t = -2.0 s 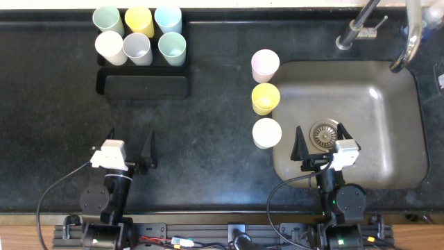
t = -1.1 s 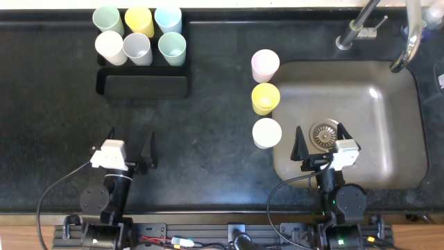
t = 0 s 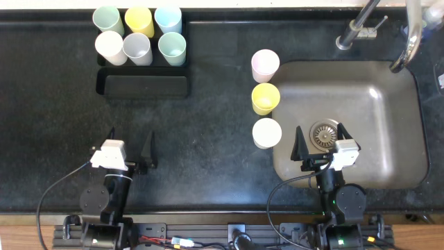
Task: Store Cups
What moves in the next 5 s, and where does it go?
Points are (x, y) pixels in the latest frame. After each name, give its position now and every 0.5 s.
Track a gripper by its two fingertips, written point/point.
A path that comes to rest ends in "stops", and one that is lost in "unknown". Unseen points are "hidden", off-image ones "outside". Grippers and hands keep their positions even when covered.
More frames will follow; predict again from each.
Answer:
pink cup: (265, 66) (265, 66) (265, 66) (265, 66) (265, 66) (265, 66) (262, 63) (251, 55) (188, 60) (126, 65) (102, 68)
robot's left gripper: (114, 128)/(150, 131) (114, 128)/(150, 131) (106, 109)/(145, 112) (151, 20)/(193, 23) (227, 42)/(262, 42) (233, 62)/(262, 61) (247, 62)/(251, 62) (234, 50)/(234, 50) (85, 21)/(85, 21) (86, 79)/(86, 79) (96, 85)/(96, 85)

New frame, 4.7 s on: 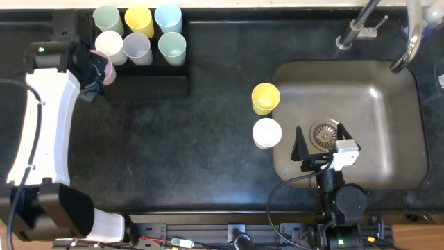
pink cup: (101, 67) (103, 69) (105, 71) (109, 74) (108, 76) (108, 76) (108, 76) (108, 76) (108, 76) (108, 76) hidden
yellow cup: (266, 99) (266, 99) (266, 99) (266, 99) (266, 99) (266, 99) (266, 99) (266, 99) (267, 99) (249, 95) (200, 85)
robot's left gripper: (92, 83)/(92, 82) (96, 84)/(97, 83) (97, 82)/(97, 82) (100, 85)/(100, 84) (96, 88)/(103, 77) (109, 34)/(136, 12) (226, 74)/(260, 69) (237, 98)/(268, 97) (243, 103)/(263, 103) (249, 91)/(250, 91) (138, 60)/(138, 60)

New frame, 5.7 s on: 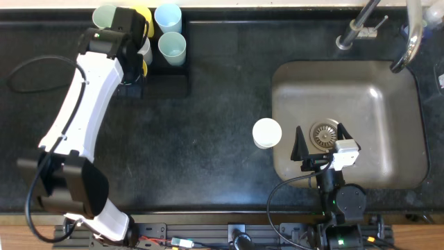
robot's left gripper: (131, 86)/(131, 86) (133, 89)/(133, 88) (137, 89)/(137, 88) (139, 91)/(139, 84) (116, 61)/(118, 37) outside (71, 54)/(119, 56) (89, 115)/(132, 118) (111, 128)/(148, 131) stops

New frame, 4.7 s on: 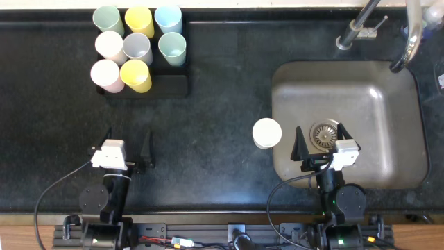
white cup: (267, 133) (267, 133) (267, 133) (267, 133) (267, 133) (267, 133) (267, 133) (266, 132) (261, 130) (225, 96) (183, 70)
robot's right gripper: (299, 127)/(338, 124) (299, 127)/(338, 124) (298, 129)/(336, 126) (309, 114)/(353, 112) (284, 129)/(320, 129) (274, 131)/(303, 129) (276, 128)/(290, 127) (273, 128)/(281, 126) (275, 126)/(275, 126) (241, 62)/(241, 62) (201, 68)/(201, 68)

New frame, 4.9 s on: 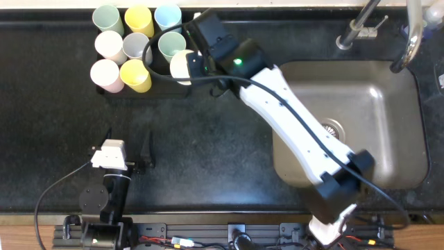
white cup: (185, 67) (176, 77) (175, 78) (175, 79) (175, 78) stops
robot's right gripper: (202, 63)/(202, 63) (192, 74)/(192, 74) (190, 76)/(190, 76) (190, 76)/(190, 76) (181, 77)/(197, 73) (238, 20)/(273, 12) (311, 92)/(360, 84) (311, 128)/(356, 124) (301, 127)/(340, 124) stops

